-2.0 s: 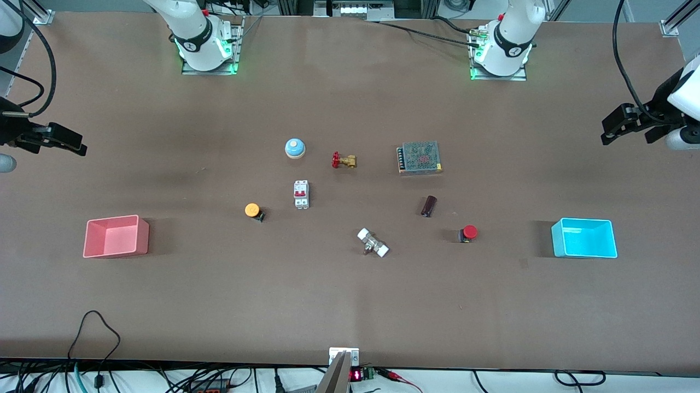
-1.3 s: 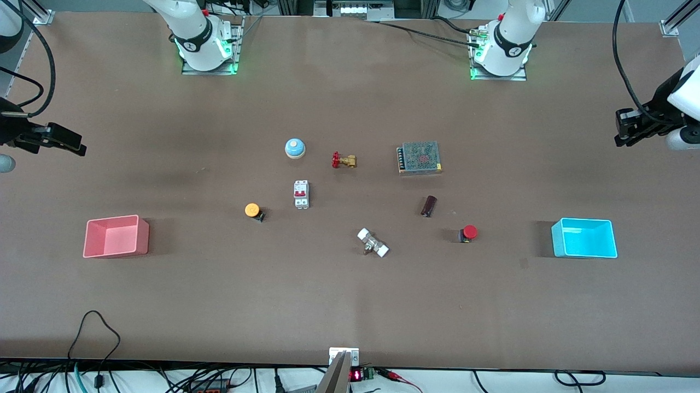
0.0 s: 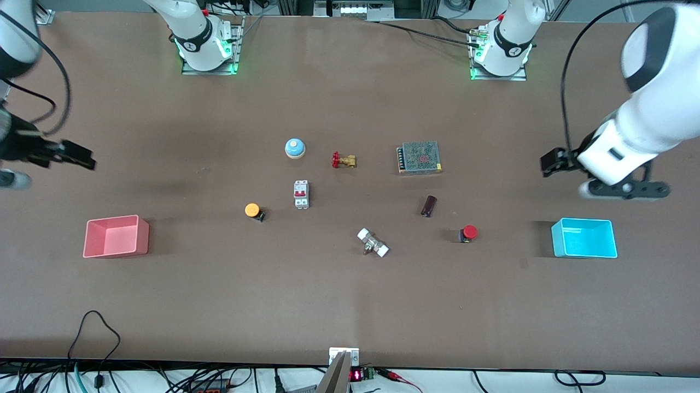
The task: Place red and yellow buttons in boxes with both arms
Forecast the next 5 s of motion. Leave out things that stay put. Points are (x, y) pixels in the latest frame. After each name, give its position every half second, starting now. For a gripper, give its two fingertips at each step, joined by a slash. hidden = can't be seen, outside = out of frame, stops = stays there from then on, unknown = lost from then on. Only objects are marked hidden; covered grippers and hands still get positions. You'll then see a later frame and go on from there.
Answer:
yellow push button: (255, 212) (255, 212) (255, 212) (255, 212) (255, 212) (255, 212) (255, 212) (256, 212) (257, 213) (237, 219) (180, 227)
red push button: (467, 234) (467, 234) (467, 234) (467, 234) (467, 234) (467, 234) (471, 235) (476, 236) (482, 237) (526, 240) (577, 241)
robot's left gripper: (546, 173)/(587, 174) (518, 197)/(557, 197) (477, 216)/(511, 214) (466, 232)/(497, 228) (456, 231)/(486, 227) (455, 230)/(481, 227) (460, 230)/(475, 228) (463, 231)/(476, 229) (478, 233)/(491, 231) (517, 236)/(531, 234) (576, 236)/(591, 236)
robot's right gripper: (50, 164)/(92, 166) (135, 201)/(170, 202) (188, 210)/(221, 216) (228, 216)/(259, 222) (234, 216)/(263, 221) (240, 214)/(268, 220) (243, 214)/(265, 219) (243, 212)/(265, 217) (248, 212)/(261, 215) (244, 216)/(257, 219) (172, 230)/(186, 233)

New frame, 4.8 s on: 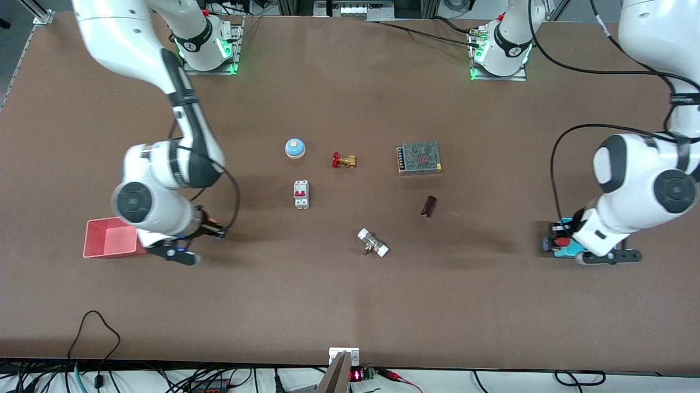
yellow push button: (211, 227) (129, 226) (122, 228) (115, 229) stops
red push button: (558, 242) (608, 239) (600, 239) (593, 240) (587, 240) stops
robot's left gripper: (552, 237)/(567, 236) (603, 233)/(618, 233) (595, 232)/(609, 232) (586, 235)/(600, 235) (580, 236)/(596, 236) (581, 240)/(605, 241) (572, 239)/(602, 239) (558, 216)/(595, 217) (559, 193)/(600, 194) (577, 164)/(622, 164) (589, 140)/(636, 141)
robot's right gripper: (206, 228)/(220, 232) (122, 227)/(137, 228) (100, 229)/(114, 228) (100, 231)/(114, 230) (104, 233)/(118, 232) (106, 235)/(120, 233) (109, 236)/(123, 235) (110, 237)/(126, 235) (94, 239)/(124, 237) (64, 225)/(98, 223) (87, 200)/(124, 200)

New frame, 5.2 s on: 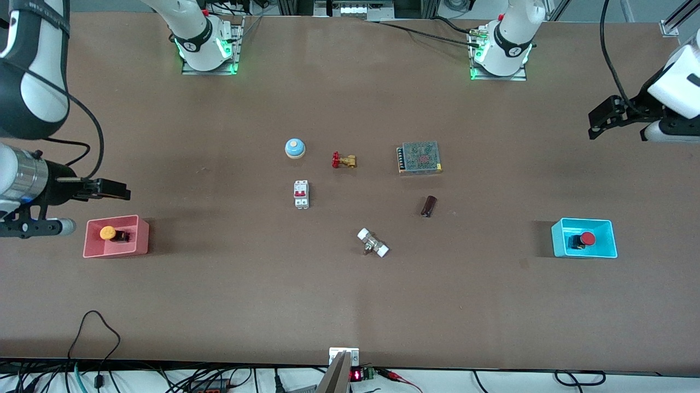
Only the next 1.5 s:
robot's left gripper: (592, 135)/(640, 137) (598, 123)/(647, 126) (598, 123)/(646, 126) (608, 124)/(657, 126)
robot's right gripper: (88, 196)/(127, 195) (64, 176)/(104, 176) (22, 163)/(66, 163) (30, 137)/(74, 140)

